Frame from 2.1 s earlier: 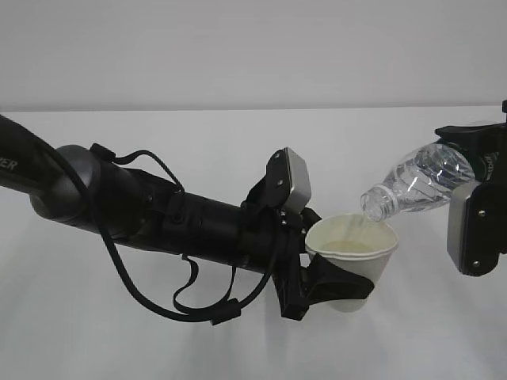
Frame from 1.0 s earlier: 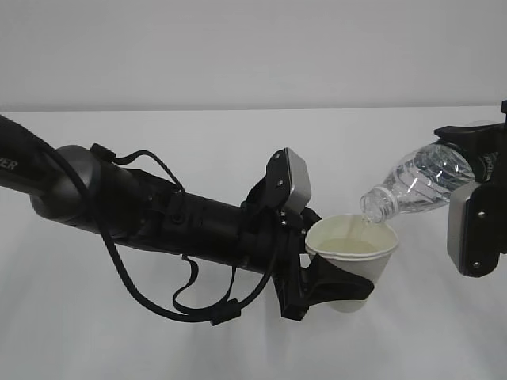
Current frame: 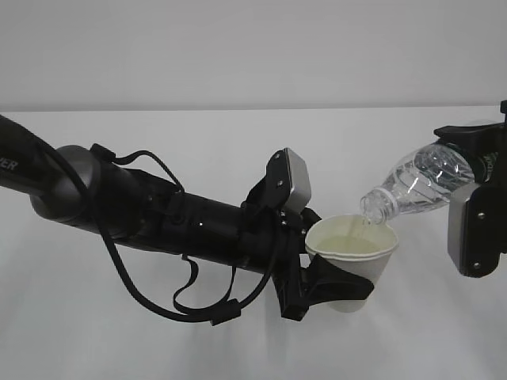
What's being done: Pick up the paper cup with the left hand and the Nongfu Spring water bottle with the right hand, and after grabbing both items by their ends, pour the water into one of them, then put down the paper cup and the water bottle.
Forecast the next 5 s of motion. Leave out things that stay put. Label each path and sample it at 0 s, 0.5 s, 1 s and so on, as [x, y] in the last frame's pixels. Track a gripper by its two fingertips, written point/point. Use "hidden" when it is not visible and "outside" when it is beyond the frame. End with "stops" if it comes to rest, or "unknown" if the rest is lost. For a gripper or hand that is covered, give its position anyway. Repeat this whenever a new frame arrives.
clear water bottle with green label: [440, 172] [440, 171] [439, 171] [439, 170] [440, 170] [436, 170] [432, 164] [433, 153] [443, 135] [456, 120] [449, 130]
robot's right gripper: [438, 171]/[439, 134] [438, 167]/[439, 130] [437, 167]/[438, 131] [437, 167]/[438, 131] [437, 168]/[438, 131] [434, 175]/[441, 136] [431, 170]/[443, 131] [428, 167]/[445, 129] [426, 154]/[451, 118] [429, 146]/[460, 116] [412, 156]/[444, 134]

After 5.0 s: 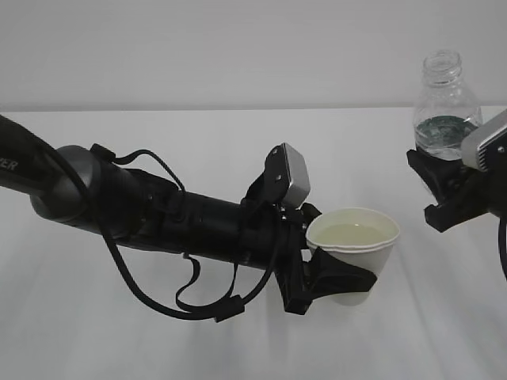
clear water bottle with green label: [448, 131] [450, 145] [450, 157] [439, 158] [429, 156] [419, 159] [414, 159] [410, 167] [406, 170] [402, 173] [400, 175]
robot's right gripper: [411, 156]/[444, 135] [416, 162]/[449, 150] [414, 186]/[446, 175] [404, 178]/[434, 171] [395, 174]/[424, 168] [386, 181]/[413, 176] [385, 176]/[411, 171] [381, 185]/[406, 181] [378, 185]/[404, 180] [365, 190]/[399, 181] [370, 197]/[404, 188]

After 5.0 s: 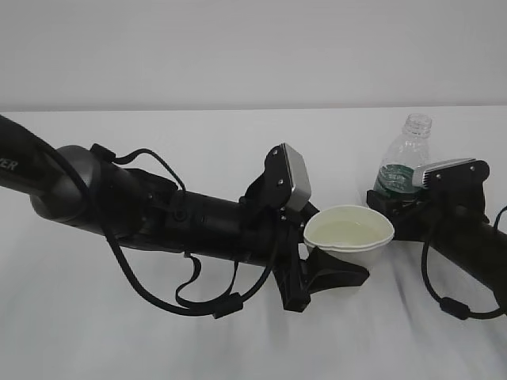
white paper cup: [348, 249] [348, 249] [339, 237] [309, 213] [268, 204] [228, 195] [192, 187] [175, 182] [161, 178] [156, 177] [155, 182]
robot's left gripper: [356, 244]/[367, 275] [356, 244]/[367, 275] [351, 235]/[364, 264] [319, 204]/[334, 227] [276, 176]/[291, 193] [217, 169]/[233, 180] [201, 179]/[219, 191] [187, 177]/[206, 189] [164, 171]/[183, 182] [158, 172]/[178, 182] [157, 177]/[177, 187]
robot's right gripper: [370, 197]/[404, 188] [385, 209]/[422, 199] [407, 212]/[449, 202] [421, 201]/[466, 189] [420, 202]/[465, 190] stops

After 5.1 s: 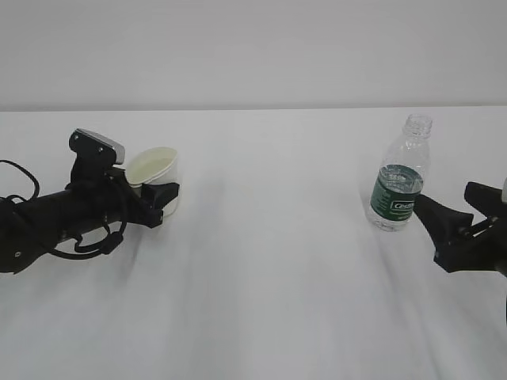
robot's left gripper: [157, 177]/[177, 187] [157, 177]/[177, 187] [157, 177]/[177, 187] [157, 177]/[180, 188] [156, 175]/[183, 189] [155, 176]/[184, 191] [154, 180]/[184, 196] [146, 193]/[178, 208] [114, 226]/[149, 234] [80, 234]/[118, 240] [54, 233]/[94, 238]
robot's right gripper: [417, 203]/[461, 192] [417, 203]/[461, 192] [416, 203]/[460, 192] [414, 204]/[457, 192] [414, 204]/[457, 192] [414, 204]/[457, 192] [414, 204]/[457, 193] [413, 205]/[456, 193] [413, 205]/[456, 193] [414, 209]/[457, 199] [428, 208]/[472, 199]

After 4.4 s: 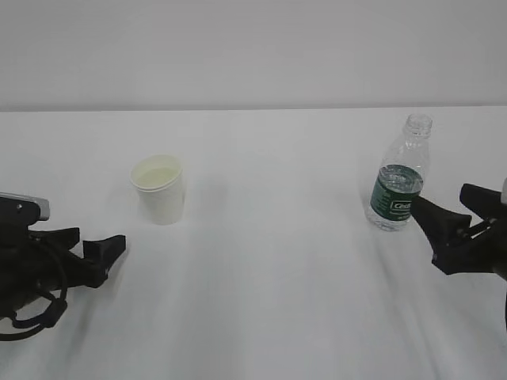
robot's left gripper: [84, 235]/[121, 241] [61, 232]/[100, 237] [28, 248]/[70, 249] [14, 228]/[56, 227] outside/[13, 176] outside/[27, 131] outside outside outside outside outside
robot's right gripper: [414, 205]/[456, 194] [424, 212]/[468, 203] [436, 197]/[480, 191] [454, 189]/[500, 182] [496, 157]/outside [479, 91]/outside [488, 80]/outside outside outside outside outside

